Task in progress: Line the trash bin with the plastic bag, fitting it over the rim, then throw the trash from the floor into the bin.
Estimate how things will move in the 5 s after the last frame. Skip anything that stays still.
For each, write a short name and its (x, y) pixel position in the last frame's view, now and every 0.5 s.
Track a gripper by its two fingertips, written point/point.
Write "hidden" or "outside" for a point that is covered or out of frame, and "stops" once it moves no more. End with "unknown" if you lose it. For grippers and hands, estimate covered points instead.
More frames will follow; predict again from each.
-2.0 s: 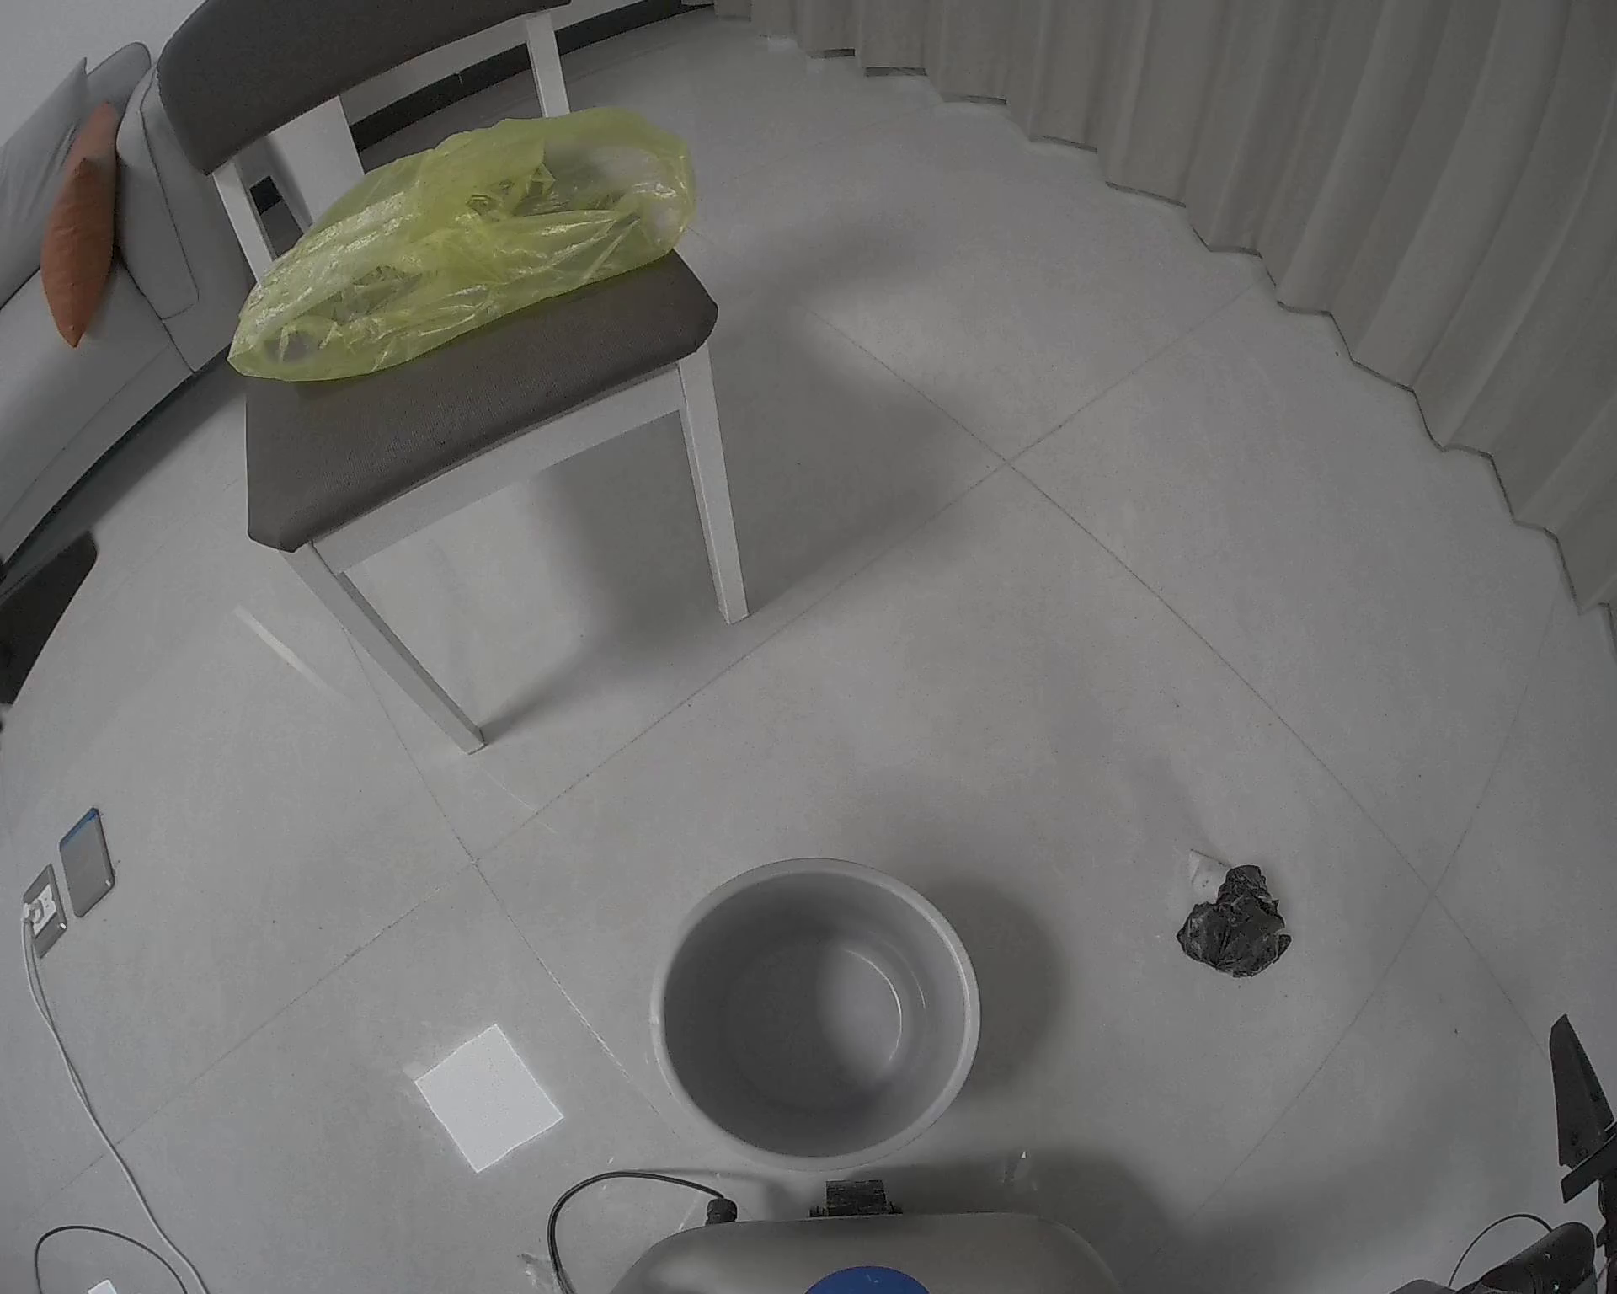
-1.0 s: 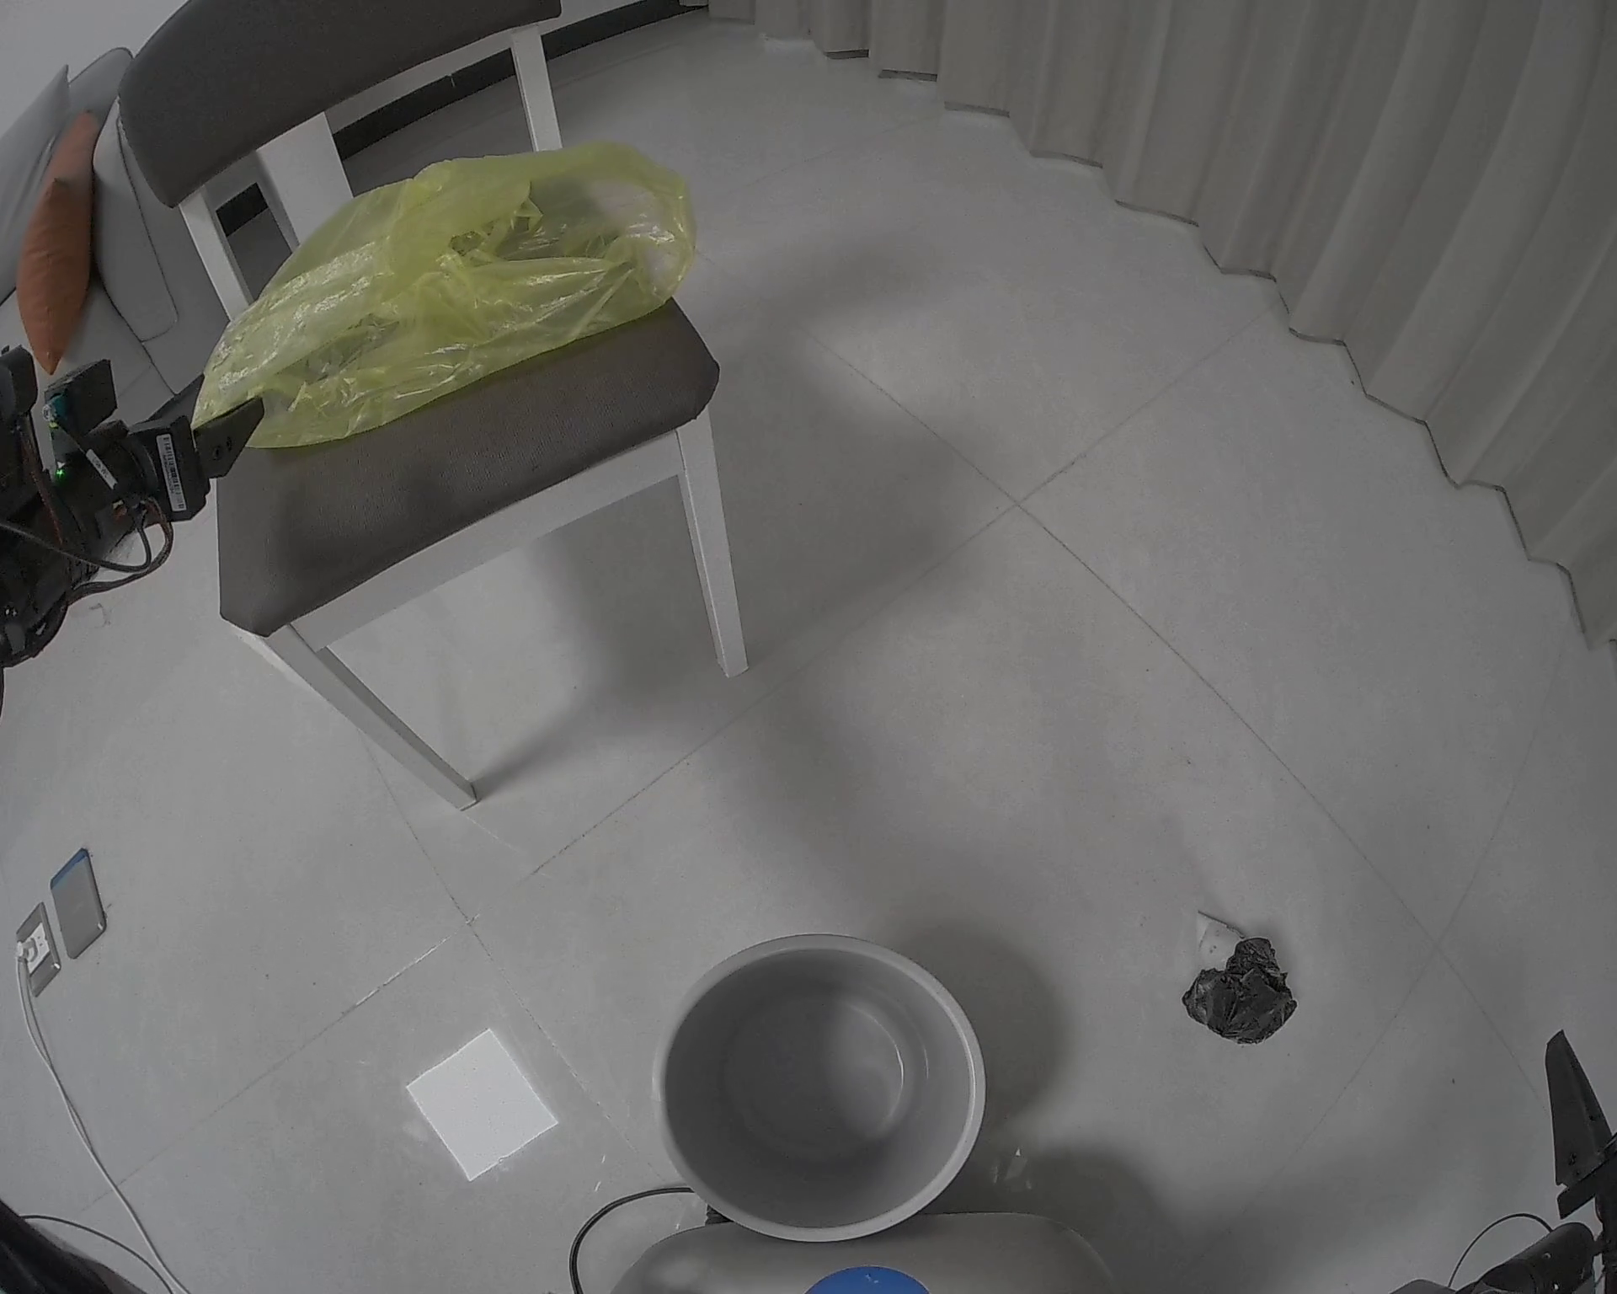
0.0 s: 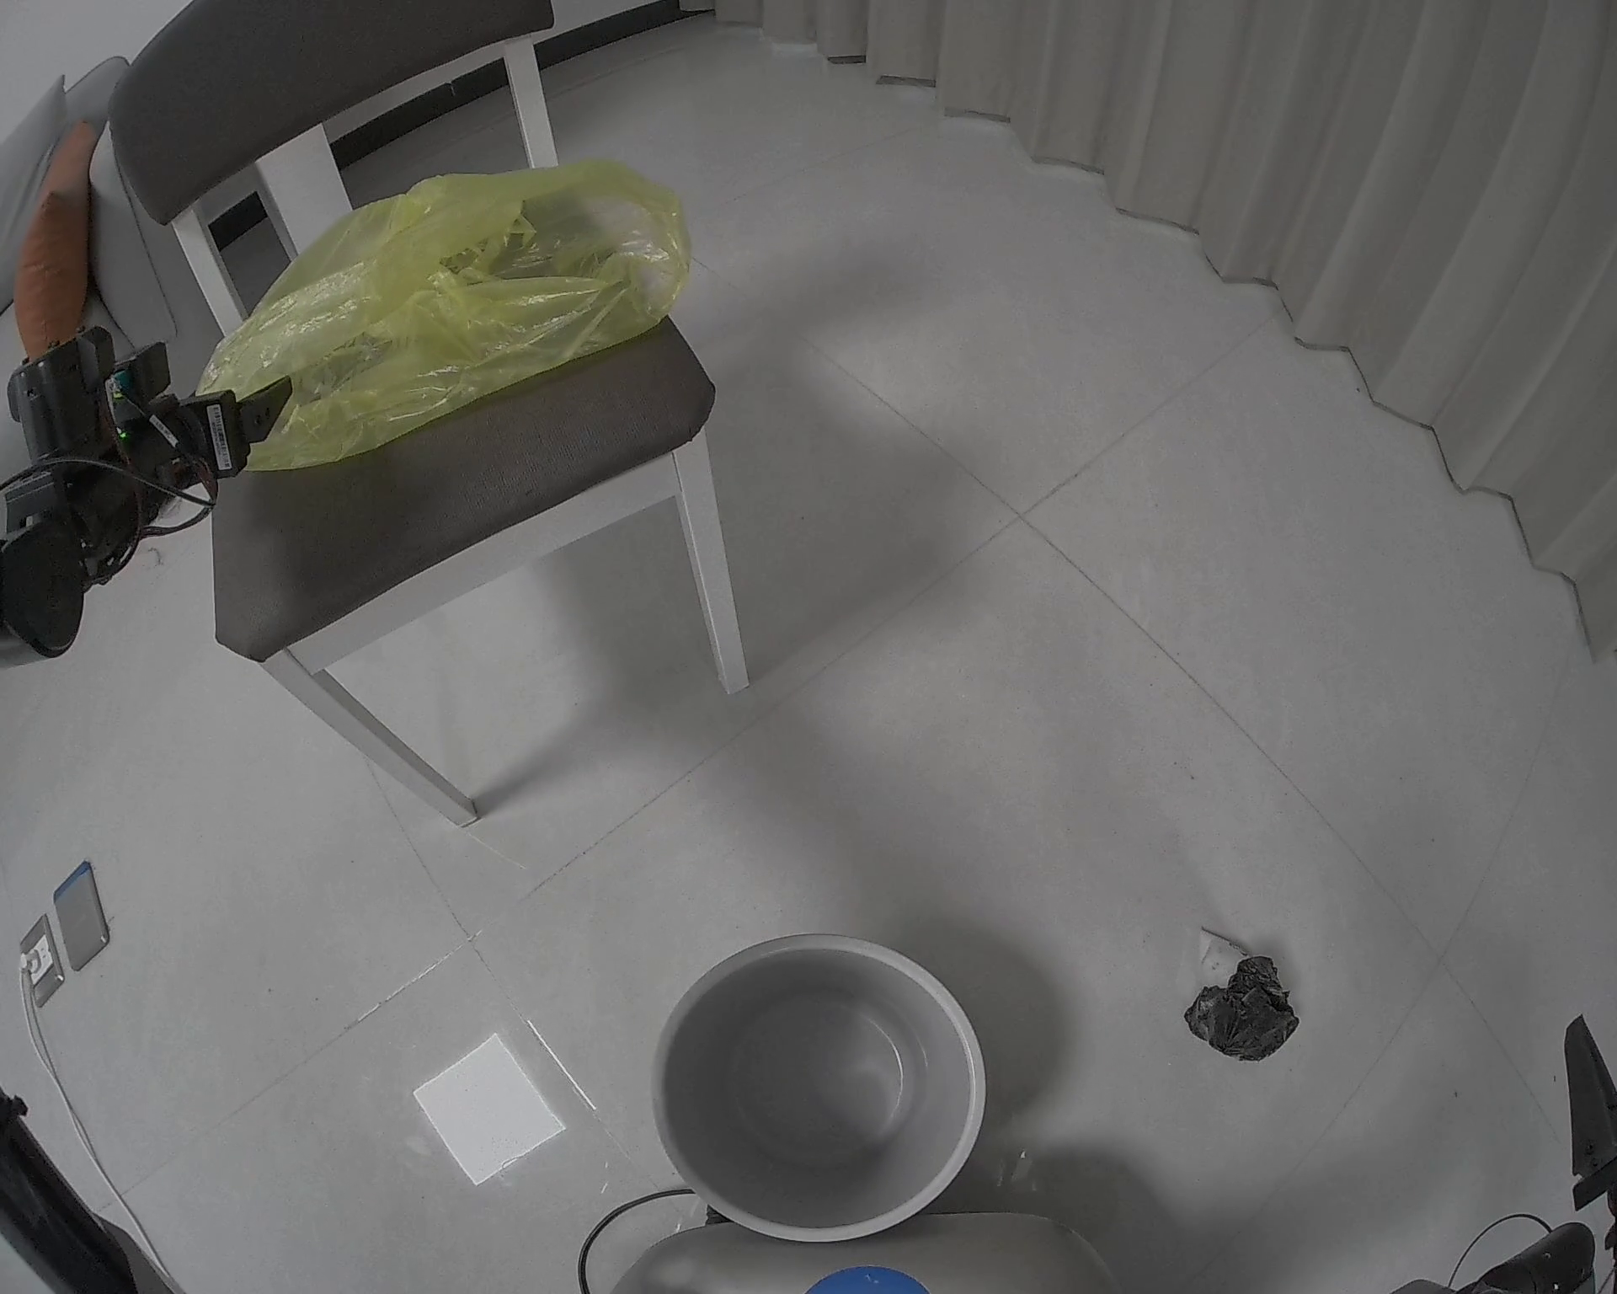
yellow plastic bag: (447, 311) (441, 317) (448, 314) (430, 309) (560, 597) (600, 625) (672, 611) (732, 610) (729, 542) (703, 532) (711, 530)
robot's left gripper: (184, 412)/(282, 394) (203, 406)/(266, 394) (244, 393)/(248, 391) (306, 269)/(311, 268) (291, 469)/(291, 482) (232, 505)/(225, 526) (274, 320)/(266, 336) (318, 266)/(313, 279) (331, 221)/(326, 232) (318, 182)/(312, 193) (339, 152)/(333, 162)
robot's right gripper: (1583, 1009)/outside (1608, 989)/outside outside outside (1562, 545)/(1606, 506) (1428, 504)/(1485, 467) (1298, 632)/(1357, 551) (1412, 691)/(1437, 574) (1407, 800)/(1438, 650) (1324, 661)/(1377, 561) (1207, 715)/(1280, 609)

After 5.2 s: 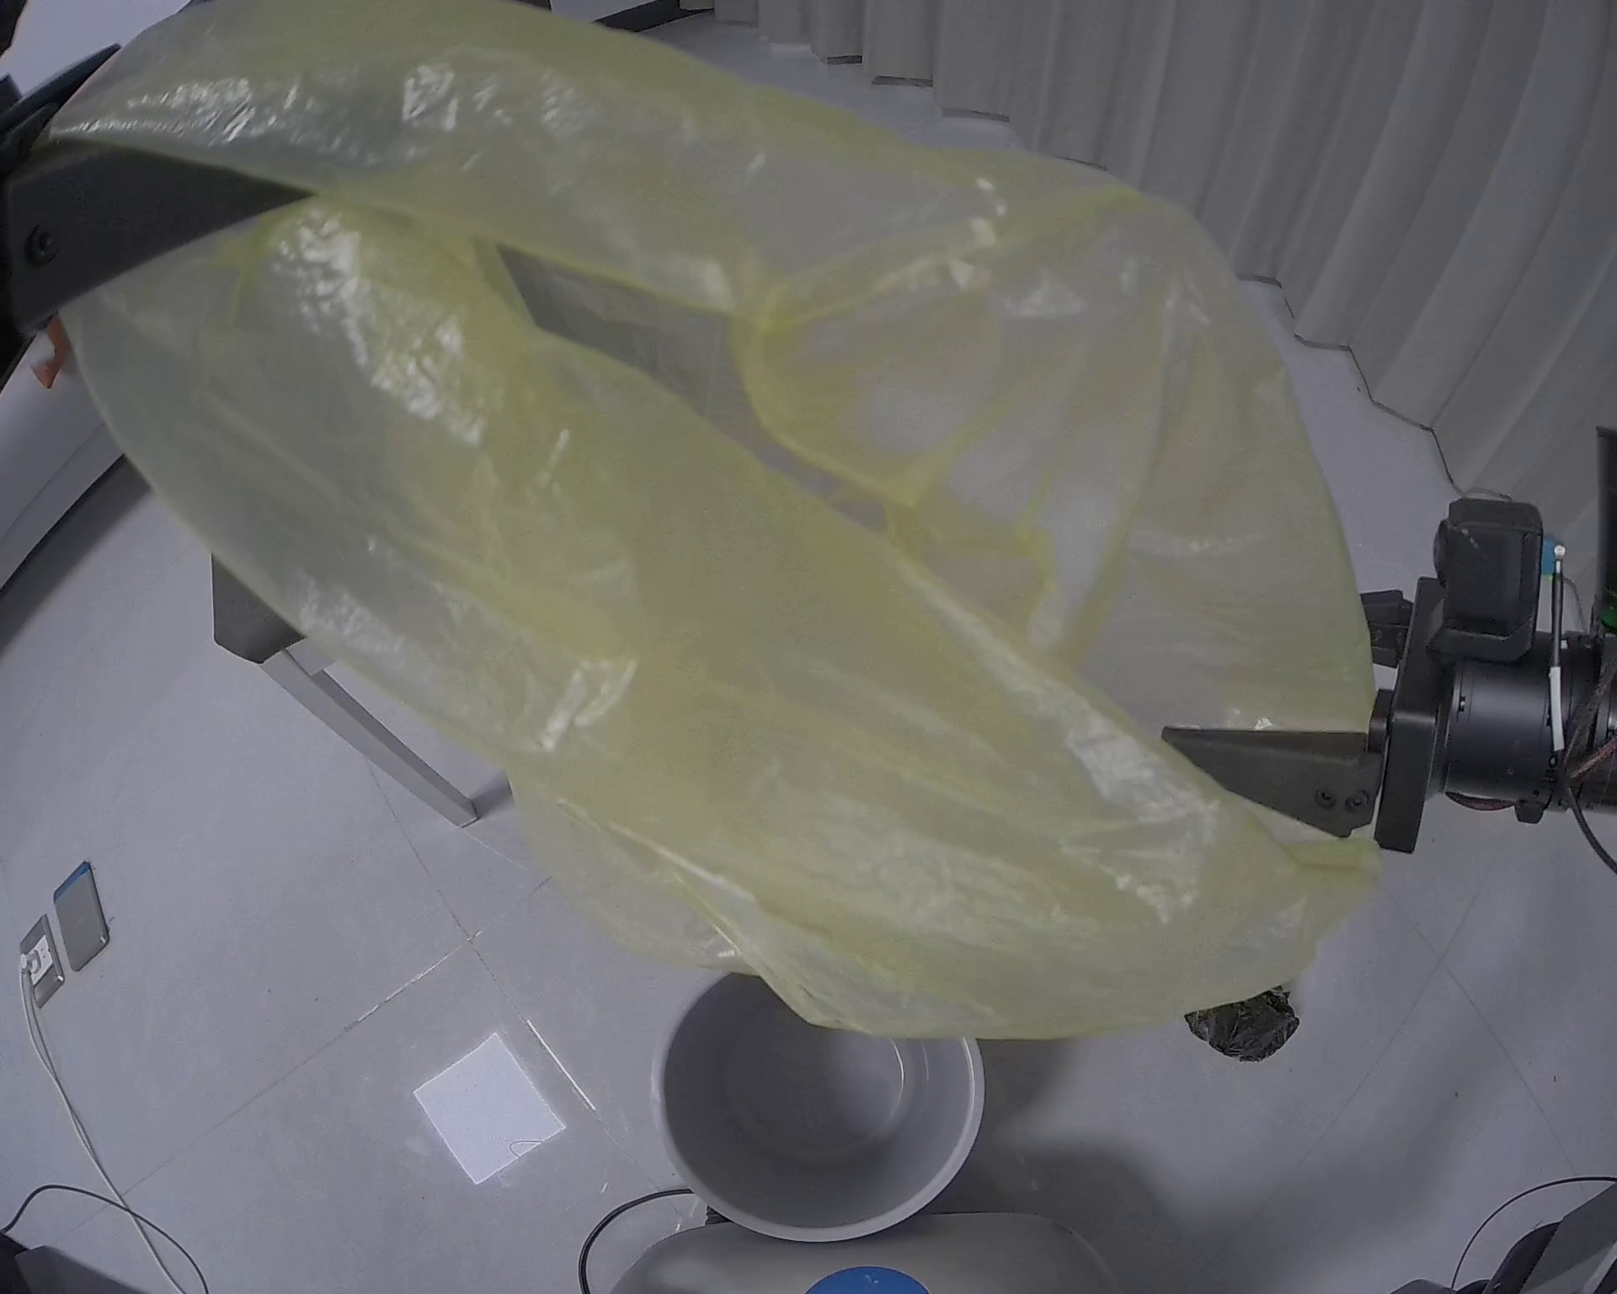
yellow plastic bag: (728, 521) (723, 581) (714, 708) (715, 817) (756, 847) (807, 853) (836, 935) (834, 915) (843, 910) (839, 929) (826, 939)
robot's left gripper: (352, 154)/(347, 164) (410, 333)/(408, 345) (458, 609)/(462, 622) (377, 666)/(381, 678) (448, 684)/(454, 693) (561, 814)/(567, 820) (619, 935)/(625, 940) (648, 891)/(654, 895) (681, 893)/(688, 896) (655, 956)/(661, 959) (663, 939)/(669, 941)
robot's right gripper: (1179, 712)/(1257, 607) (1207, 708)/(1211, 703) (1193, 858)/(1197, 852) (1200, 873)/(1204, 868) (1186, 850)/(1190, 845) (1106, 840)/(1111, 836) (1079, 900)/(1084, 897) (1035, 887)/(1039, 884) (1037, 894)/(1041, 891) (1019, 897)/(1023, 894) (993, 890)/(997, 888)

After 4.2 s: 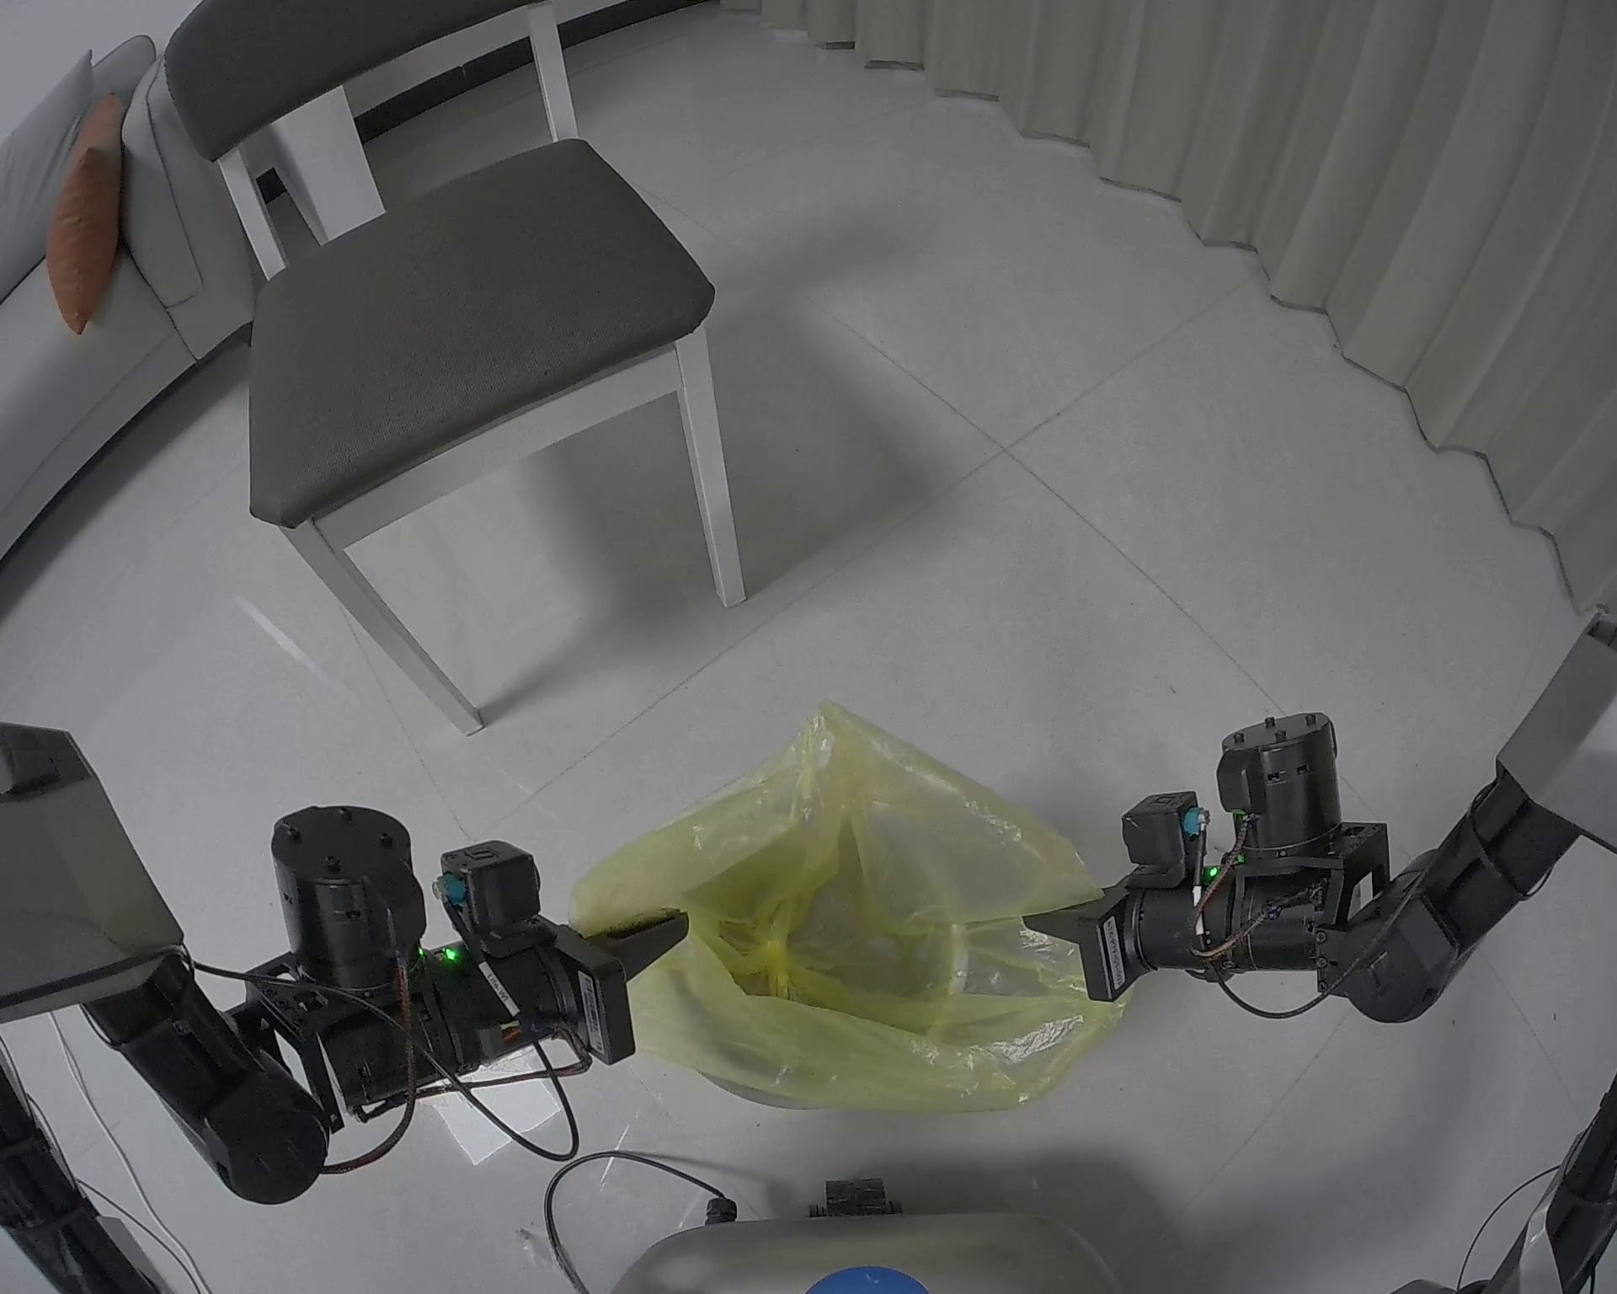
yellow plastic bag: (846, 922) (834, 933) (821, 944) (814, 934) (811, 912) (808, 890) (798, 896) (805, 871) (790, 882) (787, 907) (785, 914)
robot's left gripper: (676, 932)/(683, 935) (649, 968)/(655, 971) (659, 978)/(665, 981) (649, 948)/(655, 950) (663, 870)/(669, 871) (618, 867)/(624, 867) (635, 870)/(640, 871) (624, 749)/(629, 750) (627, 866)/(632, 866) (613, 953)/(618, 954) (561, 956)/(661, 966)
robot's right gripper: (1034, 901)/(1038, 898) (1007, 895)/(1011, 893) (987, 892)/(991, 890) (944, 891)/(1024, 848) (955, 869)/(1042, 825) (968, 869)/(1055, 822) (972, 872)/(1060, 824) (980, 876)/(1068, 826) (980, 879)/(1069, 827) (958, 898)/(1047, 840) (928, 903)/(1019, 837)

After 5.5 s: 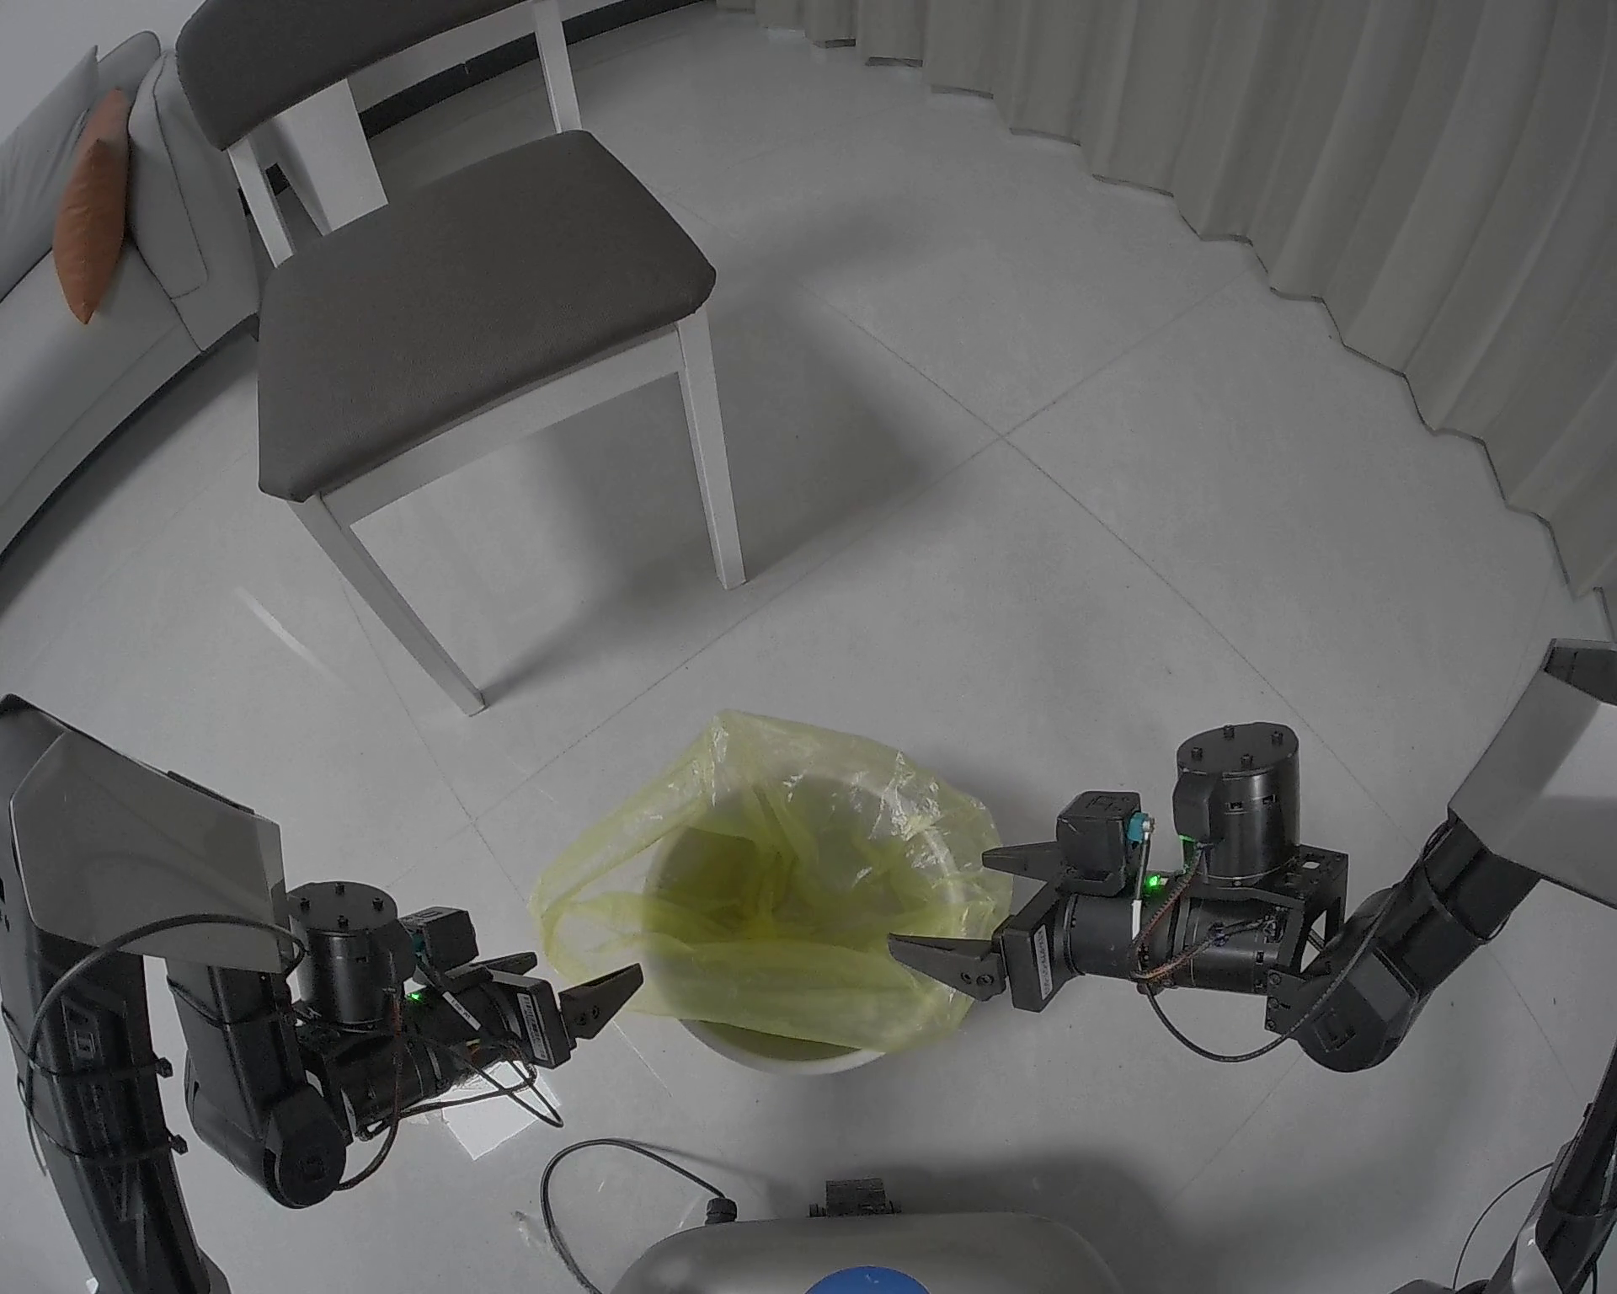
yellow plastic bag: (783, 887) (781, 819) (781, 816) (781, 815) (781, 814) (780, 818) (779, 830) (778, 842) stops
robot's left gripper: (537, 970)/(639, 988) (513, 928)/(616, 943) (495, 905)/(599, 921) (491, 904)/(596, 922) (492, 907)/(597, 926) (493, 916)/(598, 936) (488, 916)/(593, 935) (488, 915)/(593, 934) (489, 917)/(594, 936) (492, 927)/(597, 947) (490, 930)/(596, 950)
robot's right gripper: (902, 920)/(994, 847) (853, 928)/(943, 844) (814, 934)/(898, 851) (805, 954)/(881, 865) (844, 922)/(852, 912) (823, 952)/(826, 947) (805, 999)/(808, 994) (812, 1031)/(815, 1025) (780, 1055)/(848, 949) (791, 1036)/(858, 933) (822, 986)/(825, 981)

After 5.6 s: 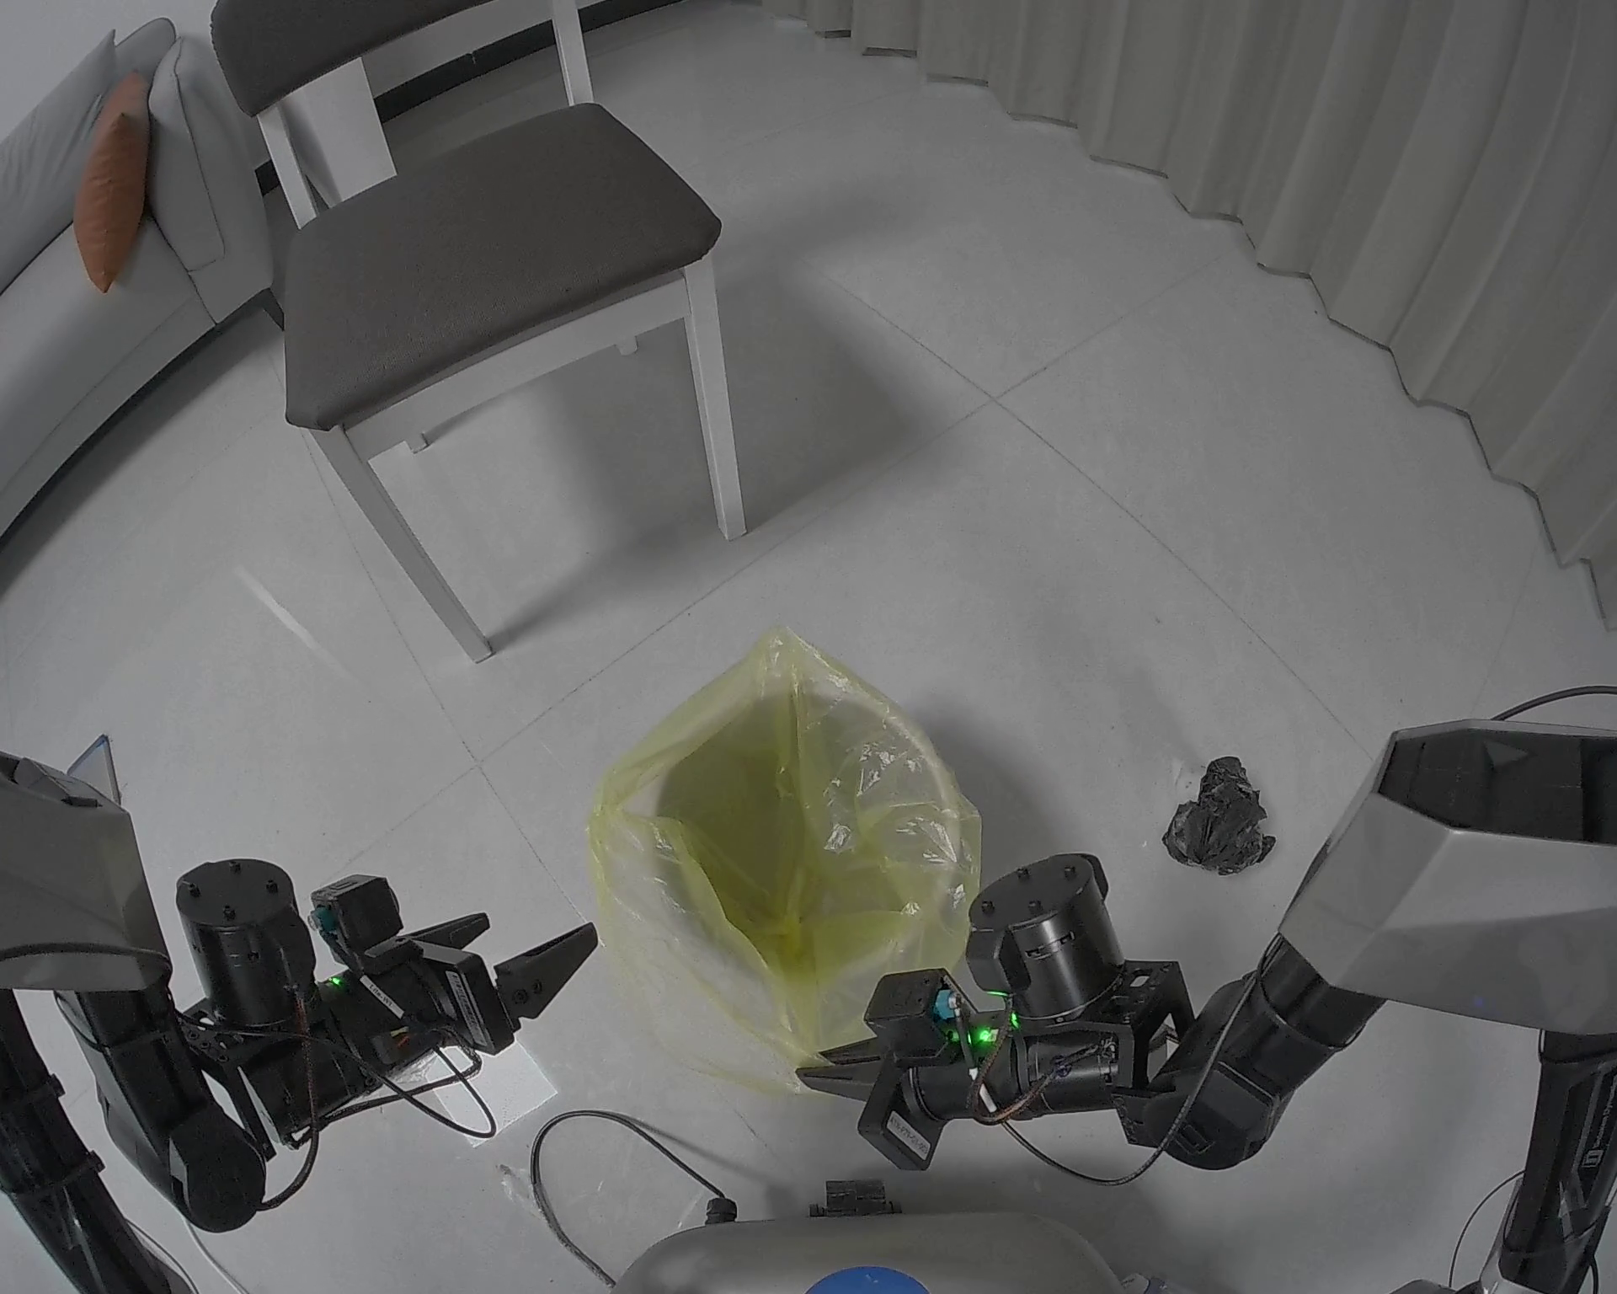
robot's left gripper: (488, 934)/(592, 951) (490, 932)/(594, 950) (489, 929)/(594, 946) (494, 903)/(599, 917) (504, 901)/(608, 911) (505, 897)/(608, 904) (527, 883)/(626, 880) (539, 907)/(638, 911) (552, 908)/(651, 915) (562, 913)/(659, 922) (570, 913)/(665, 925)
robot's right gripper: (808, 1056)/(811, 1051) (818, 1008)/(822, 1003) (820, 1019)/(823, 1015) (804, 1066)/(874, 959) (805, 999)/(886, 882) (813, 1073)/(899, 959) (960, 951)/(1058, 849) (978, 864)/(1074, 787) (976, 842)/(1061, 774) (967, 877)/(1049, 811) (943, 904)/(1023, 839)

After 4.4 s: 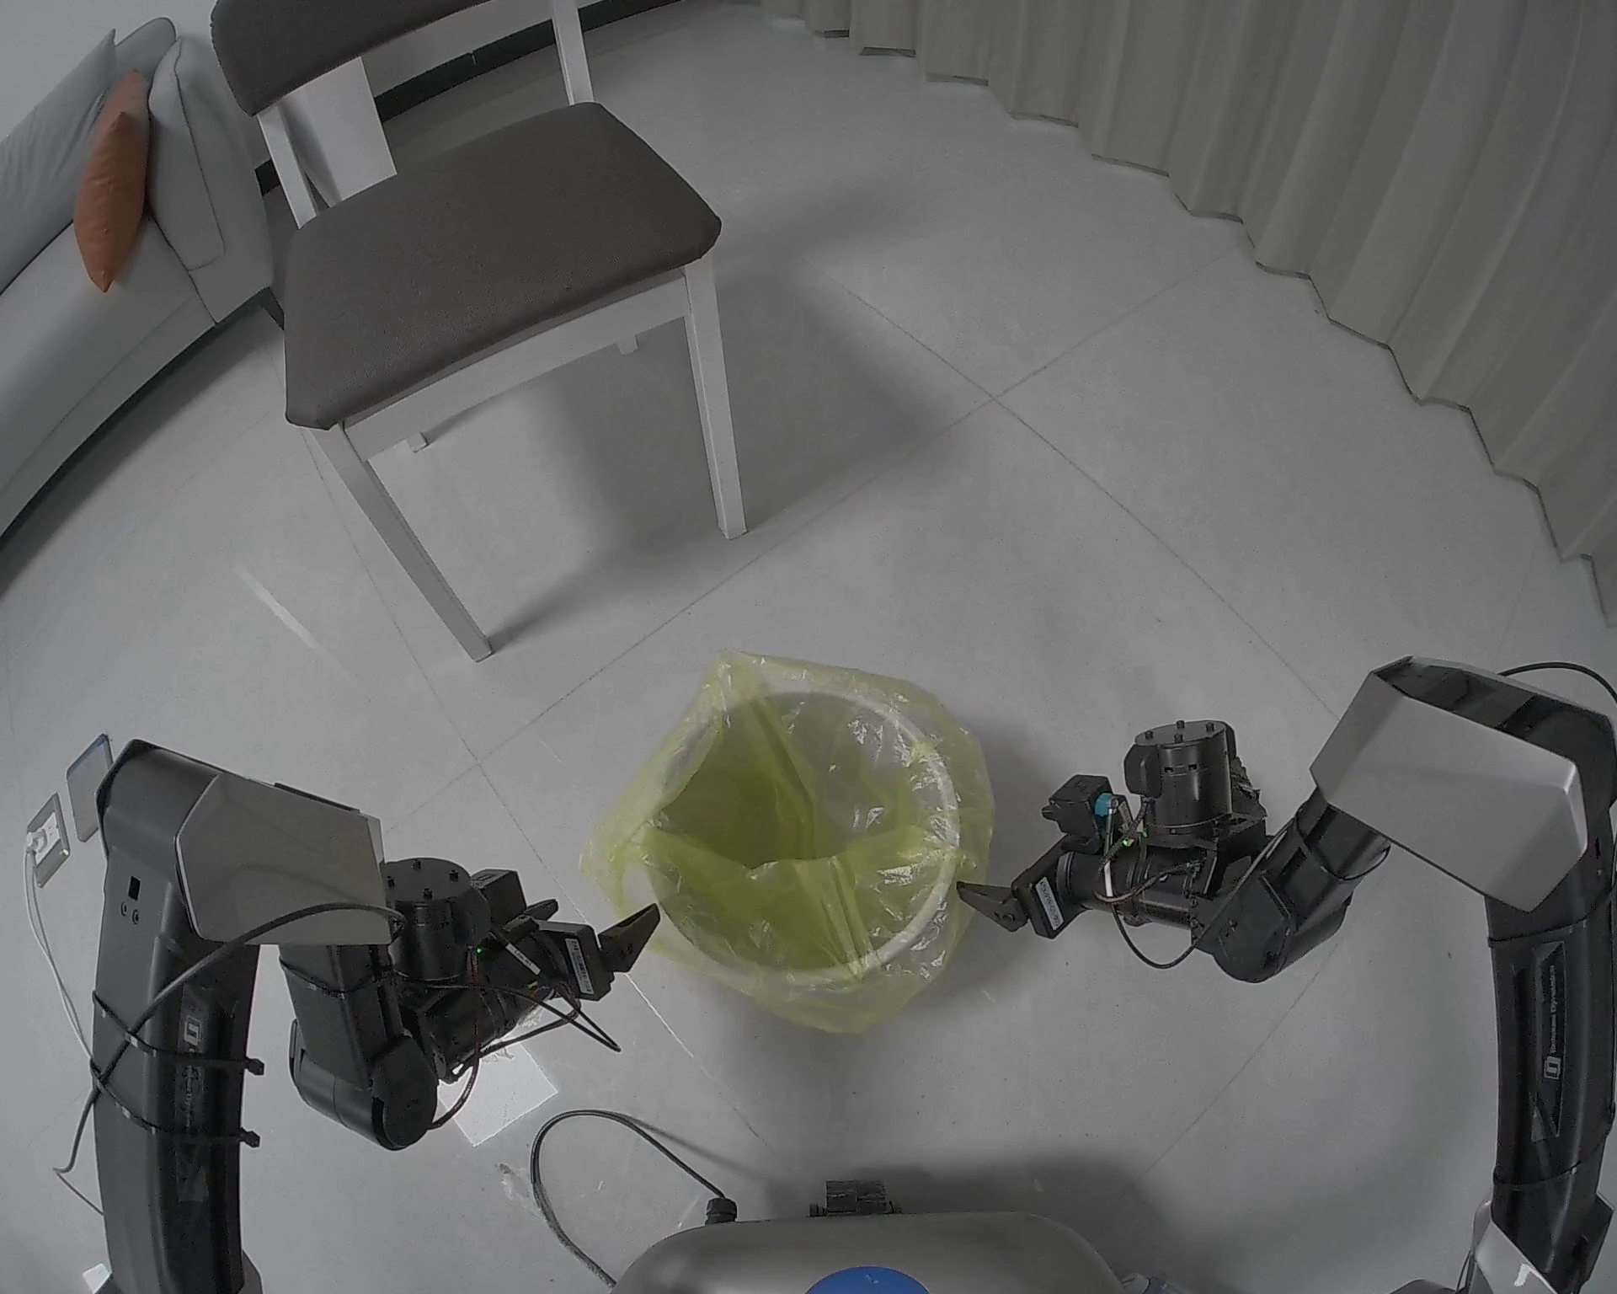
robot's left gripper: (560, 913)/(657, 922) (569, 913)/(665, 925) (586, 910)/(680, 925) (553, 923)/(648, 940) (514, 896)/(605, 915) (497, 881)/(590, 897) (479, 896)/(573, 914) (465, 898)/(559, 915) (449, 909)/(542, 924) stops
robot's right gripper: (972, 871)/(1055, 804) (944, 900)/(1024, 835) (940, 905)/(1020, 842) (953, 923)/(1033, 859) (989, 919)/(1071, 852) (921, 850)/(1012, 768) (775, 862)/(871, 787) (758, 871)/(851, 805) (752, 893)/(840, 826) (767, 908)/(848, 844) (810, 893)/(814, 889)

